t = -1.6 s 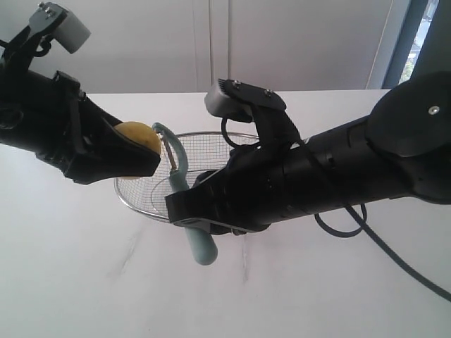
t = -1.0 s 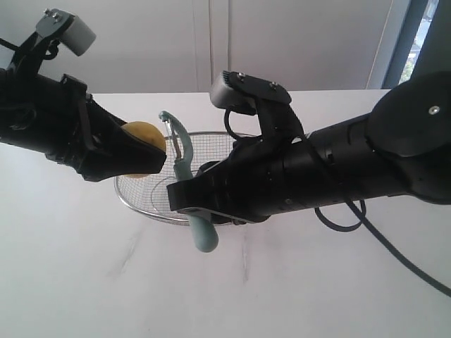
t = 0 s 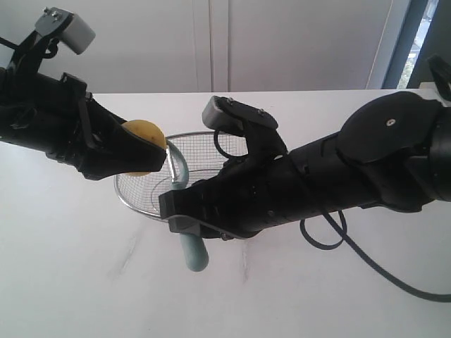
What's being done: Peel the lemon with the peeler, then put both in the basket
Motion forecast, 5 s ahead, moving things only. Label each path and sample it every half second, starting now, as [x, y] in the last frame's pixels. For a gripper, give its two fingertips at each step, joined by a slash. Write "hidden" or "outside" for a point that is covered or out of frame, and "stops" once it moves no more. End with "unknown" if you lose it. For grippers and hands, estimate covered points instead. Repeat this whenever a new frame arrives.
teal peeler: [184, 204] [193, 179] [202, 153] [214, 138] [235, 166] [238, 184] [212, 186] [185, 189] [171, 188] [174, 180] [176, 176]
robot's right gripper: [169, 224]/[188, 223] [165, 207]/[184, 207] [168, 186]/[188, 185] [209, 152]/[229, 151] [244, 184]/[264, 181] [225, 211]/[244, 210] [178, 215]/[197, 213] [155, 222]/[175, 220] [156, 211]/[176, 209] [159, 201]/[179, 199] [162, 195]/[182, 192]

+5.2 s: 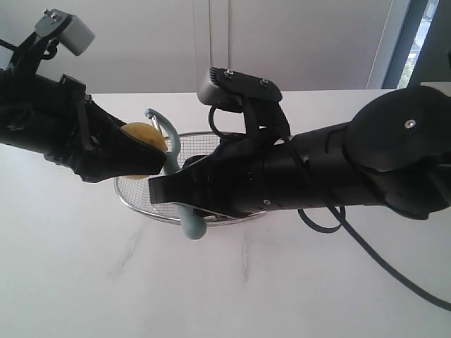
teal peeler: [176, 175] [202, 144] [228, 114] [243, 97] [211, 136] [180, 175] [180, 149] [188, 106] [216, 98] [240, 97] [245, 85]
robot's right gripper: [164, 195]/[183, 192] [165, 190]/[185, 188] [167, 172]/[187, 170] [246, 105]/[267, 105] [181, 225]/[201, 223] [162, 201]/[183, 200] [164, 187]/[184, 185] [172, 144]/[194, 142] [216, 94]/[238, 94] [229, 140]/[250, 135] [241, 113]/[262, 105]

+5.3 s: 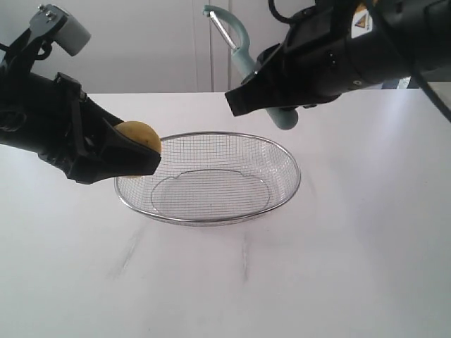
yellow lemon: [135, 149] [135, 152] [135, 152] [135, 153] [135, 153] [135, 154] [135, 154] [135, 154] [135, 154] [135, 143] [132, 91]
teal peeler: [250, 68] [237, 99] [234, 148] [233, 171] [239, 177] [239, 181] [233, 184] stops
robot's left gripper: [131, 140]/[159, 163] [132, 143]/[159, 166] [133, 144]/[159, 167] [133, 144]/[159, 167] [133, 144]/[159, 167] [133, 146]/[159, 168] [133, 146]/[159, 168] [133, 146]/[159, 168] [133, 145]/[159, 167] [133, 145]/[159, 167] [119, 93]/[154, 112]
robot's right gripper: [246, 93]/[265, 84] [233, 117]/[248, 110] [229, 165]/[242, 158] [228, 189]/[240, 182] [234, 191]/[247, 185] [236, 196]/[248, 190] [227, 188]/[254, 174] [243, 124]/[274, 107] [357, 61]/[358, 61] [399, 88]/[400, 88] [424, 98]/[425, 98]

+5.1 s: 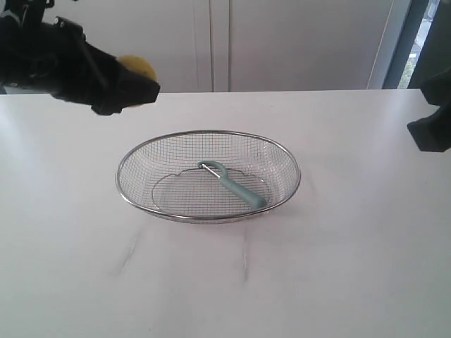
yellow lemon: [132, 81] [146, 96] [183, 143] [187, 169] [188, 175] [190, 176] [193, 177] [196, 178] stops
robot's left gripper: [125, 77]/[160, 94] [141, 90]/[171, 106] [181, 137]/[207, 156] [181, 168]/[205, 186] [181, 172]/[206, 190] [179, 153]/[206, 172] [171, 126]/[198, 147] [147, 116]/[153, 121] [132, 107]/[134, 108] [88, 99]/[90, 101] [29, 162]/[31, 164]
robot's right gripper: [430, 93]/[430, 93] [438, 78]/[438, 78] [427, 92]/[427, 92] [436, 83]/[436, 83] [437, 83]/[437, 83] [438, 82]/[438, 82] [438, 82]/[438, 82] [439, 81]/[439, 81] [443, 79]/[443, 79] outside outside

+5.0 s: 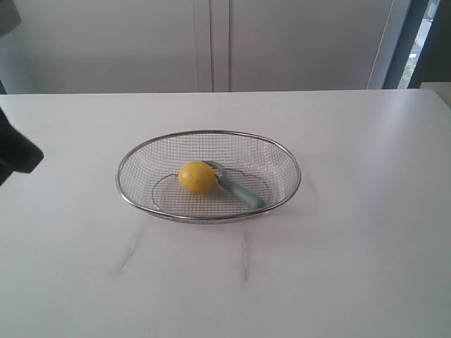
robot's left gripper: [29, 162]/[31, 164] [30, 209]/[32, 211] [30, 207]/[33, 209] [19, 200]/[22, 202] outside outside outside outside outside outside outside

